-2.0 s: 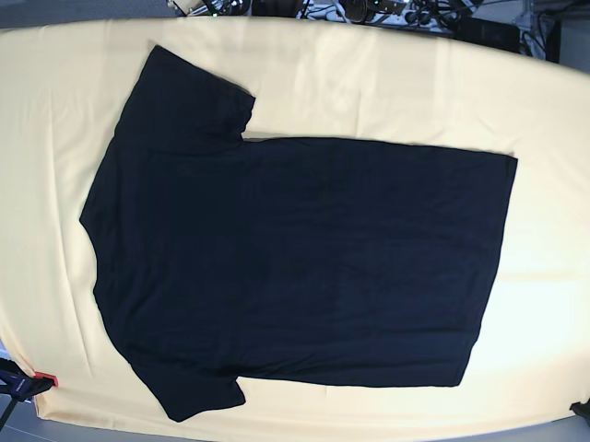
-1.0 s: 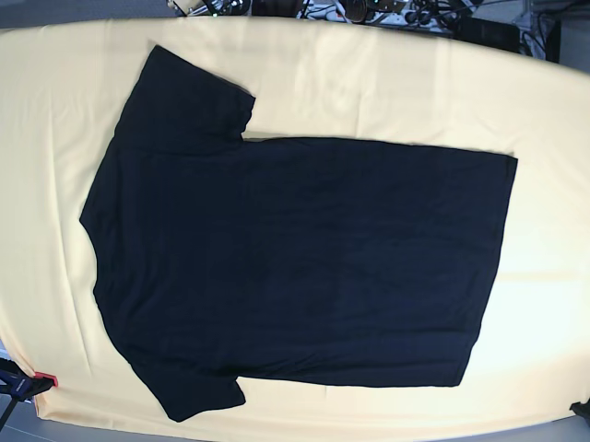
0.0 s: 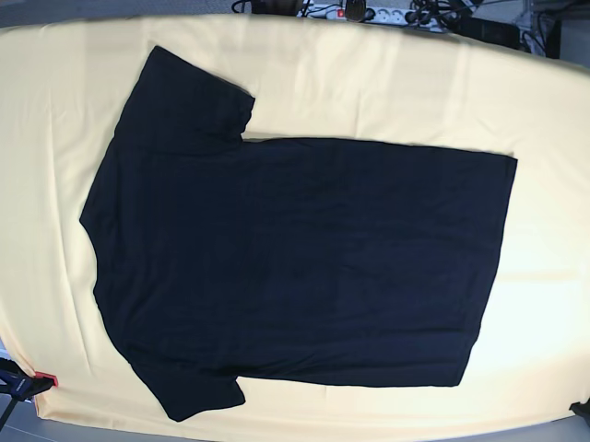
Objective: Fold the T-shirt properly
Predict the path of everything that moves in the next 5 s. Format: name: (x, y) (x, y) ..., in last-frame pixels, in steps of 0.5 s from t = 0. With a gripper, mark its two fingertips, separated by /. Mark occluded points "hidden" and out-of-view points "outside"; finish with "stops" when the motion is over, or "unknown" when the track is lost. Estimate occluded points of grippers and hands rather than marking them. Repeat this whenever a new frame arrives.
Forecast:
robot's left gripper: outside outside (440, 11)/(439, 10) (442, 49)/(442, 49) (492, 124)/(492, 123) (509, 175)/(501, 143) (496, 183)/(492, 153) (473, 194)/(471, 186) (478, 200)/(477, 199) stops
robot's right gripper: outside outside outside (129, 30)/(127, 31) (158, 77)/(157, 78) (163, 76)/(162, 77) (163, 76)/(162, 77) (164, 76)/(163, 77) (186, 51)/(164, 78) (198, 58)/(179, 83) (177, 92)/(162, 107)

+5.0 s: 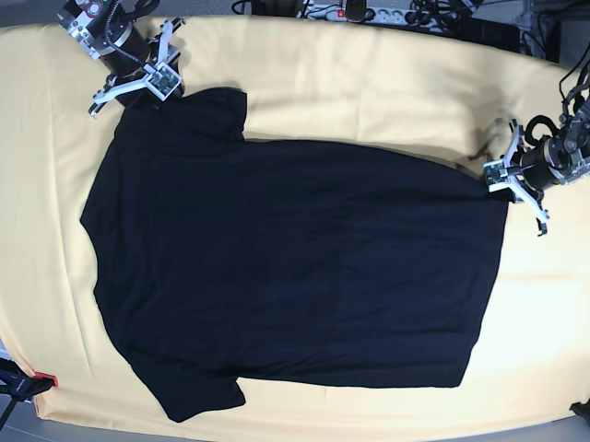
black T-shirt: (280, 253) (281, 251) (267, 205) (263, 170) (262, 181) (262, 207) (262, 212) stops
robot's left gripper: (477, 200)/(477, 199) (470, 183)/(470, 182) (461, 134)/(461, 132) (457, 51)/(457, 49) (447, 140)/(446, 139) (442, 201)/(441, 199) (438, 206)/(437, 204) (444, 189)/(434, 146) (438, 160)/(432, 117) (457, 185)/(447, 145) (440, 164)/(440, 162)
robot's right gripper: (177, 92)/(162, 107) (142, 103)/(139, 106) (100, 29)/(97, 31) (102, 4)/(100, 7) (101, 107)/(98, 110) (120, 167)/(117, 170) (105, 192)/(99, 197) (138, 144)/(112, 178) (139, 102)/(114, 135) (131, 101)/(107, 131) (115, 127)/(112, 130)

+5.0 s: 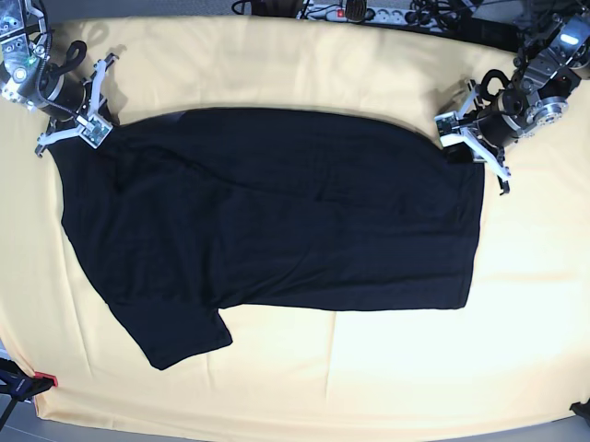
black T-shirt: (262, 215) (256, 186) (249, 156) (247, 148) stops
robot's left gripper: (440, 164)/(440, 162) (444, 136)/(443, 133) (450, 82)/(451, 79) (445, 89)/(448, 60) (453, 92)/(454, 72) (458, 190)/(441, 158) (511, 231)/(484, 224) (489, 241)/(471, 244) (430, 229)/(428, 228) (433, 237)/(433, 237) (433, 236)/(433, 236)
robot's right gripper: (115, 127)/(112, 130) (92, 114)/(90, 118) (88, 55)/(86, 58) (89, 36)/(73, 64) (66, 86)/(43, 115) (42, 136)/(17, 156) (48, 163)/(22, 177) (48, 162)/(22, 176) (53, 181)/(26, 194) (69, 248)/(54, 244) (110, 251)/(99, 244)

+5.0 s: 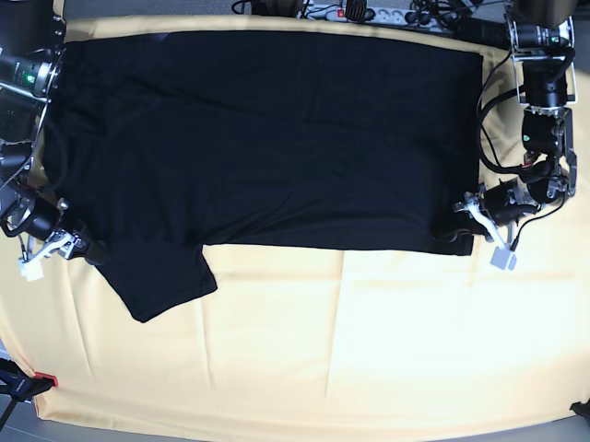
black T-shirt: (249, 147) (254, 158) (260, 194) (253, 179) (247, 163) (242, 150) stops
robot's left gripper: (433, 236)/(433, 236) (438, 257)/(438, 257) (435, 289)/(434, 289) (436, 253)/(436, 253) (448, 225)/(448, 224) (442, 164)/(441, 164) (453, 165)/(453, 164) (458, 173)/(442, 150) stops
robot's right gripper: (110, 251)/(99, 244) (111, 266)/(109, 265) (106, 293)/(104, 293) (88, 236)/(85, 237) (81, 227)/(78, 228) (78, 223)/(76, 224) (79, 223)/(76, 224) (79, 250)/(56, 261) (110, 242)/(82, 247) (131, 248)/(112, 252) (125, 265)/(115, 267)

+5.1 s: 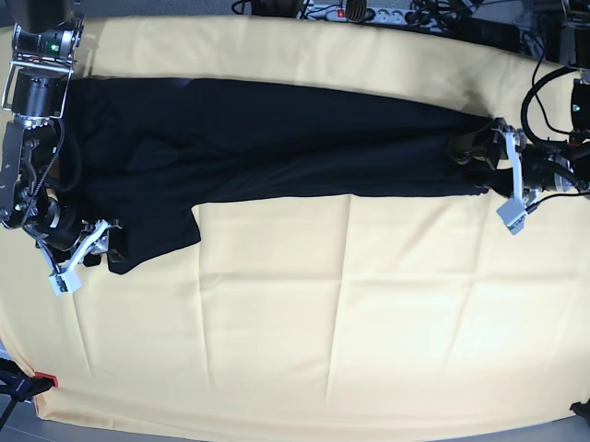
black T-shirt: (242, 150) (242, 150) (246, 149) (255, 145) (255, 145) (256, 145) (256, 145) (256, 145) (256, 145) (255, 145) (283, 148)
robot's left gripper: (458, 176)/(441, 153) (458, 176)/(441, 153) (457, 176)/(440, 154) (458, 176)/(441, 154) (458, 176)/(441, 154) (462, 177)/(445, 154) (467, 189)/(449, 167) (521, 186)/(497, 183) (466, 175)/(444, 173) (434, 167)/(432, 167) (472, 187)/(470, 187)
robot's right gripper: (128, 262)/(104, 266) (132, 255)/(124, 255) (154, 259)/(152, 260) (155, 164)/(153, 166) (125, 129)/(123, 131) (117, 106)/(106, 121) (121, 161)/(119, 163) (122, 141)/(121, 141) (122, 140)/(121, 141) (122, 141)/(121, 141) (147, 167)/(124, 181)

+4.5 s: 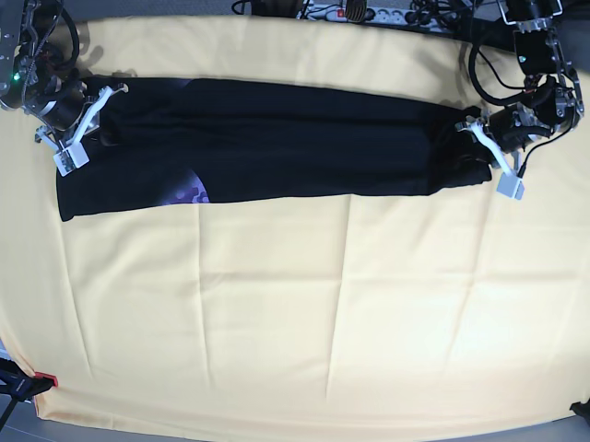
black T-shirt: (255, 145) (283, 148) (311, 151) (304, 151) (288, 151) (273, 150) stops
robot's left gripper: (434, 167)/(432, 167) (472, 187)/(470, 187) (504, 193)/(502, 193) (434, 188)/(433, 186) (361, 183)/(360, 181) (363, 200)/(350, 185) (331, 194)/(320, 177) (365, 186)/(365, 186) (376, 171)/(375, 171) (382, 171)/(382, 170) (382, 170)/(382, 170)
robot's right gripper: (122, 141)/(121, 141) (147, 167)/(124, 181) (147, 165)/(123, 180) (166, 160)/(141, 173) (166, 159)/(141, 173) (166, 159)/(141, 173) (166, 159)/(141, 173) (172, 169)/(147, 182) (131, 152)/(102, 153) (154, 146)/(141, 144) (166, 145)/(151, 147)

